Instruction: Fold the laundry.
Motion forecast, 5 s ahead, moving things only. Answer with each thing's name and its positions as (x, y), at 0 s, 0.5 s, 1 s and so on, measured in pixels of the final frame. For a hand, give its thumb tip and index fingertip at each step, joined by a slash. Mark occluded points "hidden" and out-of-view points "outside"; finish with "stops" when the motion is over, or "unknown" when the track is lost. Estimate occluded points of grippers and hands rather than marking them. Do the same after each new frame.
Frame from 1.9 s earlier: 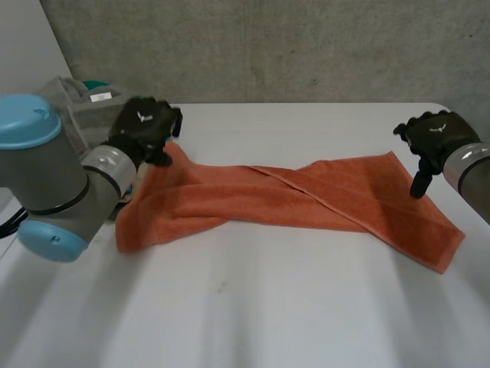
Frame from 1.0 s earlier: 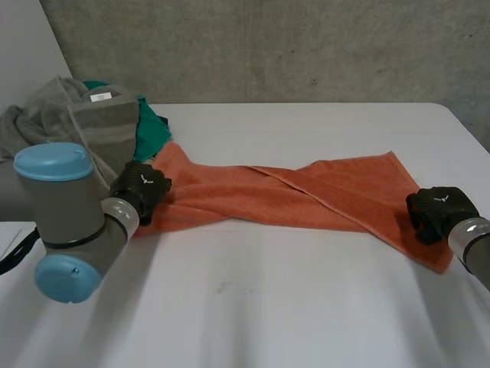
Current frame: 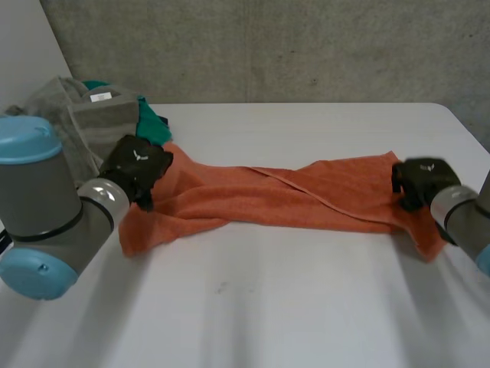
orange towel: (288, 200) (283, 176) (278, 151) (280, 167) (286, 212) (285, 212) (282, 199) (321, 187) (360, 174) (367, 154) (354, 129)
left gloved robot hand: (148, 209)/(162, 176) (173, 180)/(185, 151) (198, 152)/(208, 126) (216, 174)/(228, 133) (171, 226)/(193, 161) (167, 242)/(191, 197) (170, 205)/(182, 186) (168, 164)/(181, 122) (166, 123)/(180, 59) (194, 116)/(206, 57) (241, 130)/(250, 97)
right gloved robot hand: (404, 205)/(396, 190) (403, 166)/(393, 151) (402, 127)/(391, 112) (390, 150)/(376, 117) (396, 215)/(374, 152) (395, 253)/(376, 206) (403, 211)/(393, 195) (424, 148)/(416, 130) (446, 85)/(439, 65) outside outside

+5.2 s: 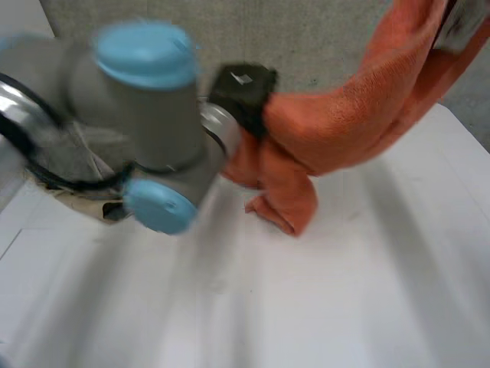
orange towel: (348, 119) (254, 232) (269, 149) (264, 199) (271, 117) (278, 36) (282, 134) (278, 172) (283, 196) (290, 216) (297, 208)
left gloved robot hand: (260, 136)/(268, 113) (205, 212)/(222, 190) (214, 143)/(225, 123) (155, 156)/(174, 104) (135, 92)/(149, 59) (116, 27)/(124, 14) (159, 156)/(167, 134) (159, 189)/(171, 156) (151, 200)/(164, 170) (141, 206)/(155, 183) (141, 197)/(154, 177)
right gloved robot hand: outside (392, 192)/(382, 182) (399, 127)/(394, 113) (394, 186)/(387, 173) (422, 106)/(417, 95) (451, 27)/(446, 17) (417, 154)/(410, 138) (420, 205)/(410, 190) (437, 221)/(424, 205) (458, 228)/(440, 211) (473, 214)/(455, 198)

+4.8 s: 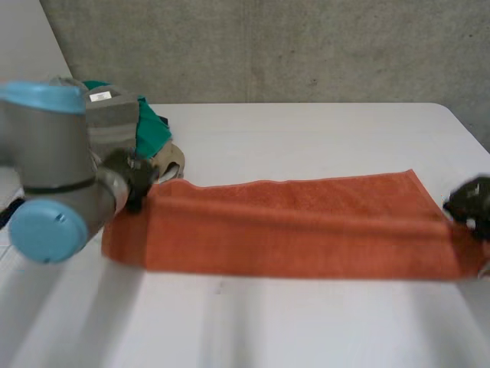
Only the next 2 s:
orange towel: (295, 228) (300, 178) (311, 186) (322, 230) (322, 207)
left gloved robot hand: (136, 210)/(150, 190) (149, 177)/(159, 158) (151, 212)/(164, 190) (152, 251)/(170, 229) (168, 186)/(178, 170)
right gloved robot hand: (471, 232)/(450, 215) (477, 186)/(463, 174) (480, 159)/(471, 149) outside (482, 167)/(470, 152)

